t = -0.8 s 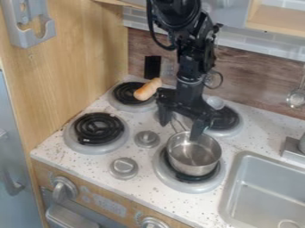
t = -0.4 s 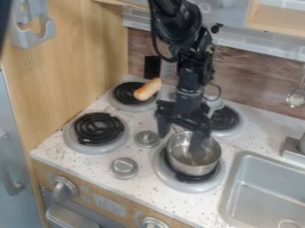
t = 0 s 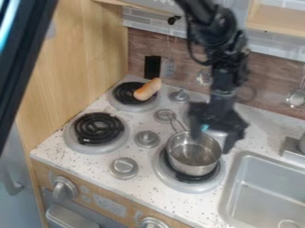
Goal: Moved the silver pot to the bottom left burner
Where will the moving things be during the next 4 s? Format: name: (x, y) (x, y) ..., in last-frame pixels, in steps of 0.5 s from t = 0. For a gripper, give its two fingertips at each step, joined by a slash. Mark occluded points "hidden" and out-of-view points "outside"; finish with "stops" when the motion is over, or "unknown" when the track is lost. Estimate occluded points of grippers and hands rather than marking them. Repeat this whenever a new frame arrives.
silver pot: (193, 152) (194, 152) (194, 152) (178, 147) (150, 137) (122, 127) (102, 124) (103, 118) (98, 126)
black robot gripper: (194, 139)/(225, 153) (196, 149)/(224, 162) (197, 159)/(223, 171) (183, 158)/(205, 167) (159, 149)/(174, 156) (134, 140)/(143, 145) (115, 138)/(119, 140) (114, 134)/(119, 137) (110, 138)/(119, 145)

